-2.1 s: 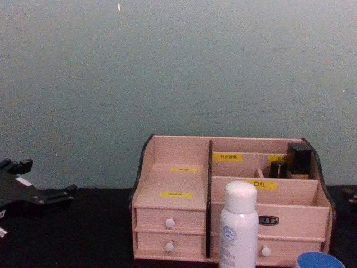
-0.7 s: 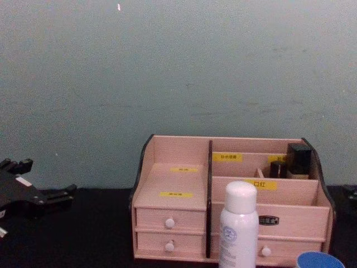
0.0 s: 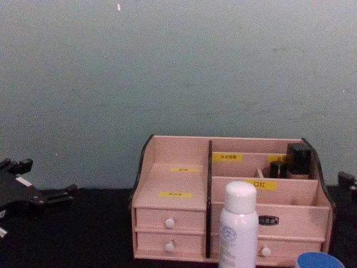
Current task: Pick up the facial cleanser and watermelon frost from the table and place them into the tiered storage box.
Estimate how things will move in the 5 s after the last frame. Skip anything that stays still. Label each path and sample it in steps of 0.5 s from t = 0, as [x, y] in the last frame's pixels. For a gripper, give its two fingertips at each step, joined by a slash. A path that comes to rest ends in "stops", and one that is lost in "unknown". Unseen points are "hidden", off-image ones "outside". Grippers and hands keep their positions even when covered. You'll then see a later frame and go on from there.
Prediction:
white spray bottle: [239, 232] [239, 232] [239, 232] [239, 232] [239, 232] [239, 232] [239, 232] [240, 231] [242, 229] [247, 193] [253, 156]
robot's right gripper: [342, 179]/outside [310, 220]/[338, 180] [269, 248]/[293, 210] [239, 243]/[265, 211] [223, 242]/[251, 213] [218, 244]/[247, 217] [218, 244]/[248, 218] [221, 239]/[243, 221] [223, 238]/[241, 222] [226, 230]/[243, 214] [236, 152]/[253, 142]

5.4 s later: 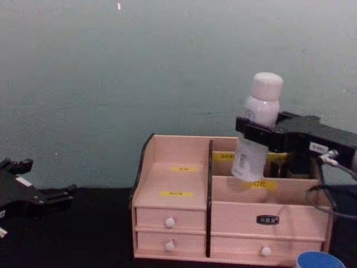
white spray bottle: [257, 127] [254, 124] [252, 129] [249, 145] [247, 156] [247, 156] [243, 158] stops
robot's right gripper: [241, 124]/[262, 116] [239, 119]/[260, 112] [237, 126]/[257, 119] [234, 142]/[254, 135] [232, 155]/[252, 148] [233, 155]/[253, 147] [232, 155]/[254, 147] [227, 158]/[260, 145] [230, 147]/[263, 133] [268, 152]/[299, 134] [310, 210]/[334, 181]

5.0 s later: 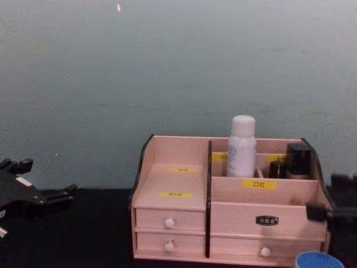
clear jar with blue lid: [319, 266] [319, 266] [319, 266] [319, 266] [319, 266] [319, 266] [319, 266] [319, 266] [317, 265] [313, 263] [290, 243]
robot's right gripper: [310, 210]/[334, 181] [314, 263]/[336, 230] outside/[330, 242] outside/[328, 251] outside/[327, 254] outside/[326, 256] outside/[326, 255] outside/[322, 259] outside/[322, 259] outside/[321, 254] [288, 247]/[302, 227]

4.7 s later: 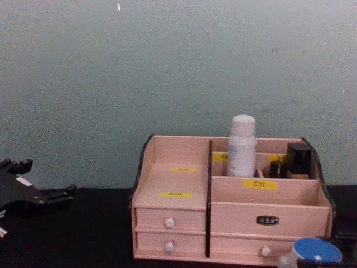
clear jar with blue lid: [312, 262] [275, 231] [236, 198] [203, 174] [185, 165] [180, 164] [180, 166] stops
robot's right gripper: [303, 267]/[318, 245] [270, 229]/[285, 210] [223, 191]/[240, 175] [188, 165]/[207, 152] [172, 155]/[193, 144] [168, 155]/[189, 146] [167, 158]/[188, 150] [167, 159]/[189, 150] [165, 159]/[191, 149] [163, 157]/[193, 145] [182, 154]/[212, 138]

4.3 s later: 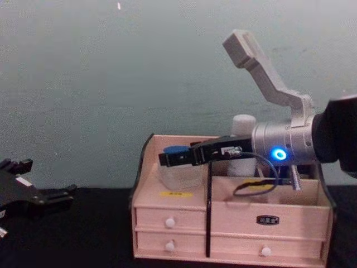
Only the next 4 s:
robot's right gripper: [163, 160]/[193, 148] [169, 147]/[199, 133] [224, 178]/[247, 157] [315, 161]/[350, 142] outside [354, 202]/outside stops

